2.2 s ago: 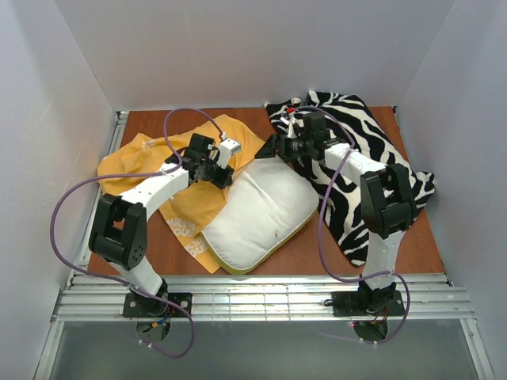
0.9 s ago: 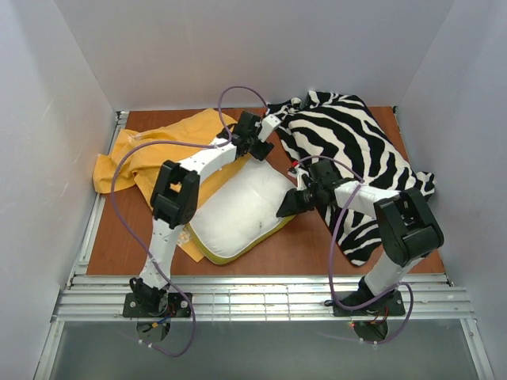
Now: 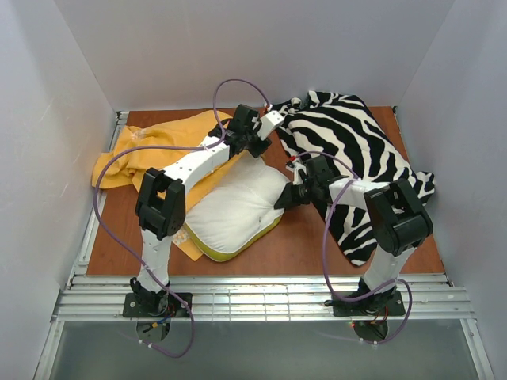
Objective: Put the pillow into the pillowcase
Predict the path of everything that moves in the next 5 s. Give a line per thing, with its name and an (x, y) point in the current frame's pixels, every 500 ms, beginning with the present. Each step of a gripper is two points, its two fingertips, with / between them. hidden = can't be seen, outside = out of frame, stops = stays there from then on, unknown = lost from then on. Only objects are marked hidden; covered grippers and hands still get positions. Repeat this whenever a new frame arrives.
white pillow with yellow edge: (237, 204) (235, 206) (239, 193) (238, 189) (234, 192) (218, 201) (212, 201) (208, 189) (204, 172) (206, 174) (210, 178)
orange pillowcase: (178, 165) (185, 164) (194, 153) (198, 146) (197, 146) (174, 160) (168, 164) (168, 164) (171, 165) (172, 170) (172, 172)
robot's left gripper: (263, 148)/(263, 148) (278, 160)/(278, 160) (268, 155)/(276, 164) (190, 181)/(201, 193) (199, 189)/(199, 189) (217, 198)/(221, 212) (238, 208)/(245, 235) (226, 204)/(229, 211) (215, 170)/(215, 170) (219, 173)/(219, 173) (220, 174)/(220, 175)
robot's right gripper: (275, 208)/(275, 208) (275, 206)/(275, 206) (279, 193)/(279, 193) (273, 204)/(286, 201) (266, 209)/(272, 209) (253, 211)/(253, 211) (245, 207)/(245, 207) (240, 202)/(240, 202) (261, 168)/(273, 168) (231, 175)/(246, 176) (228, 180)/(228, 180)

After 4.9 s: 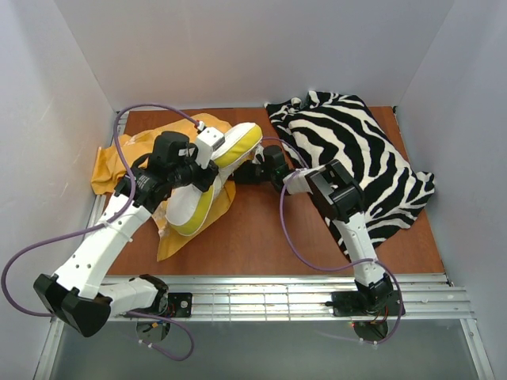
white pillow with yellow edge: (209, 176) (217, 192) (225, 207) (214, 211) (215, 219) (211, 219) (193, 193) (189, 198) (187, 197) (180, 166) (185, 166)
orange pillowcase: (168, 173) (196, 170) (223, 167) (211, 159) (208, 157) (210, 157) (224, 165) (221, 165) (220, 165) (226, 150) (234, 147)
robot's left gripper: (219, 174)/(220, 175) (213, 181)/(213, 181) (206, 200)/(206, 201) (205, 187)/(213, 214) (222, 185)/(232, 212) (238, 219)/(238, 219) (216, 172)/(216, 172) (212, 201)/(212, 201) (212, 206)/(212, 206) (189, 149)/(189, 149) (211, 205)/(211, 205)
robot's right gripper: (228, 180)/(228, 180) (260, 197)/(260, 197) (265, 218)/(265, 218) (251, 208)/(251, 208) (253, 211)/(253, 211) (255, 213)/(255, 213) (250, 233)/(250, 233) (268, 192)/(277, 174) (259, 199)/(267, 189) (216, 153)/(216, 153) (236, 209)/(236, 209)

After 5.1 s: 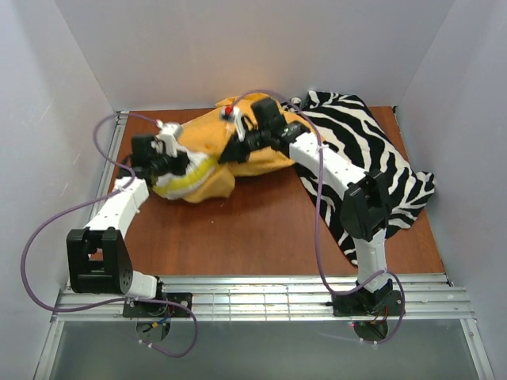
white pillow with yellow edge: (187, 168) (193, 177) (193, 178) (194, 192) (197, 207) (201, 214) (202, 216) (206, 217) (215, 224) (230, 244) (238, 261)
orange pillowcase: (236, 147) (245, 141) (253, 148) (254, 163) (255, 171) (260, 176) (261, 178) (259, 179) (257, 182) (257, 189) (250, 196)
robot's left gripper: (195, 167)/(195, 167) (176, 123)/(176, 123) (216, 191)/(216, 191) (207, 198)/(211, 197) (149, 160)/(169, 165) (177, 188)/(179, 189) (155, 170)/(168, 174) (167, 194)/(178, 197) (194, 197)/(194, 197) (156, 177)/(166, 178) (196, 181)/(206, 183)
robot's right gripper: (218, 163)/(218, 163) (212, 148)/(212, 148) (217, 212)/(217, 212) (231, 240)/(231, 238) (224, 154)/(231, 137) (212, 176)/(221, 161) (197, 190)/(204, 172) (203, 177)/(203, 177) (174, 178)/(174, 178) (228, 247)/(228, 247) (255, 257)/(251, 242)

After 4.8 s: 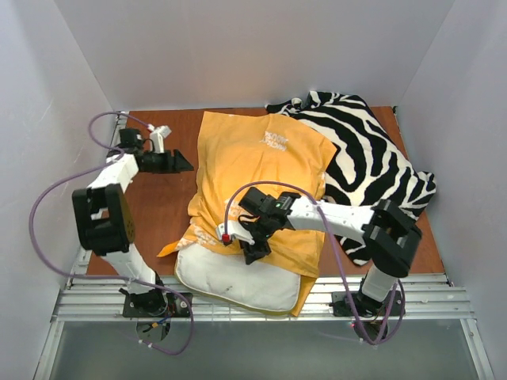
white pillow with yellow edge: (242, 264) (233, 256) (224, 247) (225, 249) (225, 252) (226, 256) (225, 240) (224, 220) (223, 200) (221, 205) (220, 208)
orange pillowcase: (255, 198) (241, 194) (227, 191) (228, 192) (228, 192) (228, 192) (232, 187) (236, 181) (240, 176) (245, 178) (245, 180)
robot's left gripper: (184, 172)/(195, 175) (214, 186)/(218, 187) (181, 191)/(184, 191) (196, 172)/(202, 187) (258, 234)/(252, 253) (257, 244)/(251, 264) (257, 260)/(254, 272) (245, 204)/(245, 204) (242, 206)/(242, 206) (230, 192)/(230, 192) (206, 183)/(217, 189)
robot's right gripper: (248, 261)/(244, 251) (256, 244)/(256, 229) (295, 205)/(308, 198) (284, 197)/(288, 195) (280, 200)/(280, 200) (283, 208)/(283, 208) (283, 211)/(283, 211) (281, 207)/(281, 207) (275, 231)/(285, 220) (266, 217)/(266, 217) (285, 235)/(287, 225)

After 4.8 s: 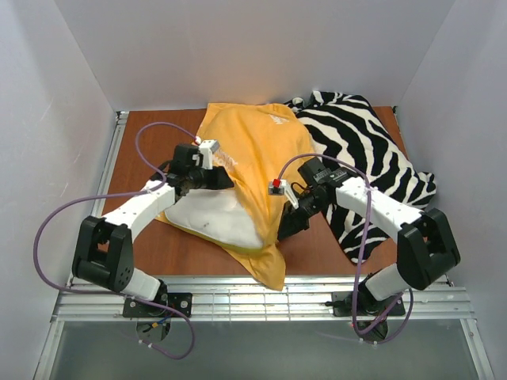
white pillow with yellow edge: (219, 207) (221, 208) (228, 218) (225, 208) (224, 206) (221, 201) (219, 191) (218, 180) (216, 172) (213, 174) (214, 166)
orange pillowcase: (248, 180) (240, 180) (226, 180) (214, 174) (210, 173) (208, 172) (203, 168) (198, 163) (193, 160) stops
robot's left gripper: (226, 188)/(235, 191) (178, 175)/(191, 181) (184, 214)/(184, 214) (164, 177)/(175, 182) (167, 190)/(178, 196) (165, 191)/(177, 208) (185, 187)/(185, 187) (214, 202)/(214, 202) (206, 199)/(209, 208) (221, 181)/(224, 207) (222, 196)/(222, 196)
robot's right gripper: (279, 239)/(279, 236) (231, 195)/(236, 170) (237, 246)/(241, 224) (243, 230)/(249, 205) (230, 236)/(231, 210) (225, 220)/(225, 220) (225, 216)/(225, 216) (240, 191)/(240, 191) (230, 187)/(230, 187) (224, 190)/(224, 190) (235, 187)/(244, 181)

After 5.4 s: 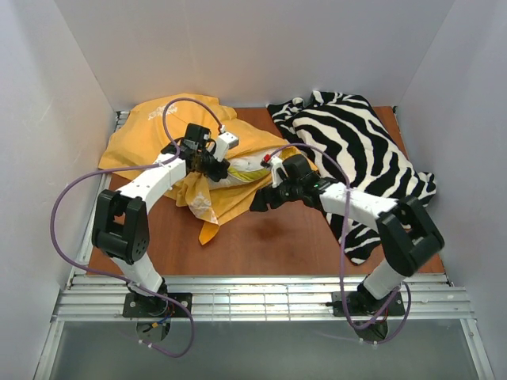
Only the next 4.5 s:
white pillow with yellow edge: (215, 155) (212, 154) (211, 158) (207, 165) (207, 177) (219, 193) (219, 193) (218, 190) (213, 183) (210, 180)
orange pillowcase: (193, 156) (191, 155) (191, 158) (190, 161) (190, 170) (198, 187) (198, 188) (197, 188) (194, 185) (191, 184)
robot's left gripper: (227, 178)/(227, 178) (227, 173)/(227, 173) (202, 190)/(202, 190) (222, 209)/(222, 209) (207, 203)/(208, 203) (225, 184)/(234, 190) (249, 202)/(256, 215) (247, 204)/(247, 204) (244, 195)/(244, 195) (244, 191)/(244, 191)
robot's right gripper: (251, 210)/(264, 200) (238, 199)/(255, 200) (258, 202)/(258, 202) (285, 195)/(285, 195) (253, 181)/(253, 181) (302, 223)/(305, 219) (280, 206)/(283, 205) (281, 211)/(285, 211) (253, 197)/(266, 195) (253, 198)/(257, 198)

